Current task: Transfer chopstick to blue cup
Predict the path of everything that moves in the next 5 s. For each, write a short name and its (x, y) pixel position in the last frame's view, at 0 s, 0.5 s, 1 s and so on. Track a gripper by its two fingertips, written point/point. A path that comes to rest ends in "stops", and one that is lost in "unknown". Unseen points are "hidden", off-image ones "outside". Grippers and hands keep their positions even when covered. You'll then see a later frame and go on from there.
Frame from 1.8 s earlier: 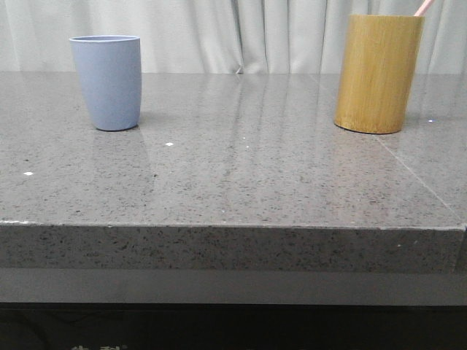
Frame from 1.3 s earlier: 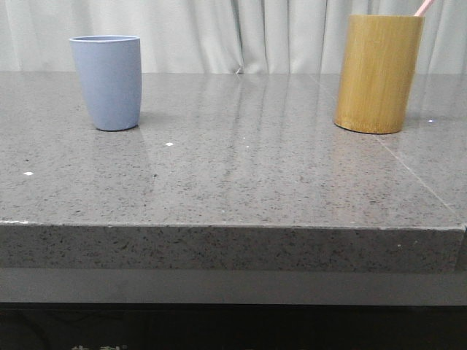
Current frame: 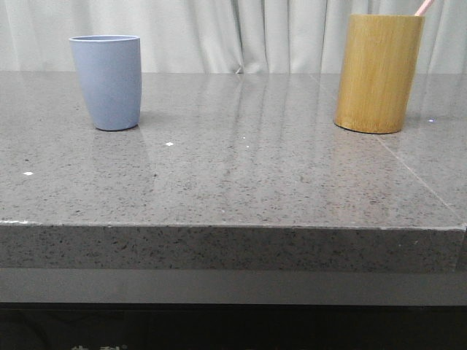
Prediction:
blue cup: (109, 82) (109, 82) (109, 82) (109, 82) (109, 82) (116, 77) (146, 69) (254, 56) (265, 72) (268, 80) (268, 80)
black gripper: outside outside outside (15, 0)/(60, 4) (46, 42)/(91, 43) (70, 49)/(98, 49) (110, 43)/(119, 43) (220, 32)/(229, 31) (234, 48)/(244, 47) (234, 52)/(256, 52) outside

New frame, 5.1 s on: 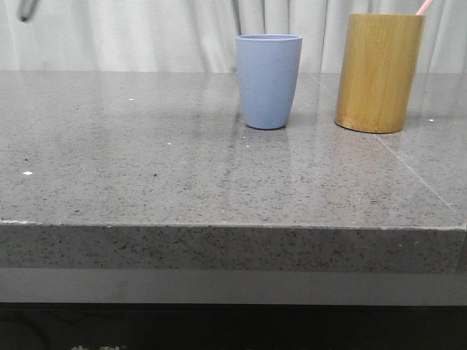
pink chopstick: (400, 41) (400, 41) (400, 41) (401, 40) (398, 15) hidden (273, 16) (283, 31) (288, 38) stops

